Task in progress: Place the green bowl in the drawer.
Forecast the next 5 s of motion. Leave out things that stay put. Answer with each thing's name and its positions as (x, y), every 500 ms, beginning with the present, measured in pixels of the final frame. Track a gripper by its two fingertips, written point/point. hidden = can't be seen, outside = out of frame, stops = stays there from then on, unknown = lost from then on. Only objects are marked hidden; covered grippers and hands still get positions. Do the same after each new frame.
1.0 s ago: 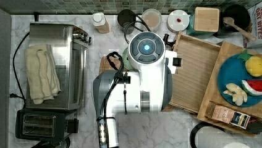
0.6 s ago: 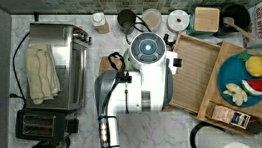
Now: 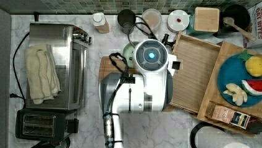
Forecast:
green bowl: (136, 55) (158, 50) (177, 51) (190, 51) (199, 56) (202, 59) (198, 65) (192, 73) (189, 78) stops
gripper: (147, 67)/(145, 64) (164, 64)/(163, 60) (181, 67)/(181, 63) (188, 68)/(189, 64) (197, 70)/(198, 66) (199, 73)/(200, 69) (191, 79)/(193, 76) (188, 85)/(189, 82) (186, 91)/(190, 82) (185, 96)/(192, 80) (186, 95)/(192, 80)

